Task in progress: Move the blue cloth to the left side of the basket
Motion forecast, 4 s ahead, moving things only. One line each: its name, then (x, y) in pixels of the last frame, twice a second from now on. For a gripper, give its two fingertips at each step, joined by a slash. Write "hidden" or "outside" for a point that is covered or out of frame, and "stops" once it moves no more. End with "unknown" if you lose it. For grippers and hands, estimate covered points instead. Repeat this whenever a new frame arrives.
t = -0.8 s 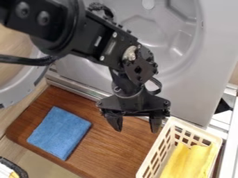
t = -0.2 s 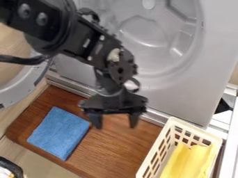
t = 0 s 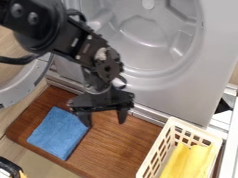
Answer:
blue cloth: (59, 133) (59, 133) (59, 133) (60, 133) (73, 136) (98, 145) (128, 155) (129, 156) (131, 157)
black robot gripper: (88, 127)/(121, 124) (61, 132)/(90, 123) (39, 137)/(66, 125) (45, 143)/(69, 132) (60, 146)/(84, 136) (84, 153)/(109, 145) (113, 164)/(141, 161) (110, 153)/(141, 149) (108, 141)/(140, 137)

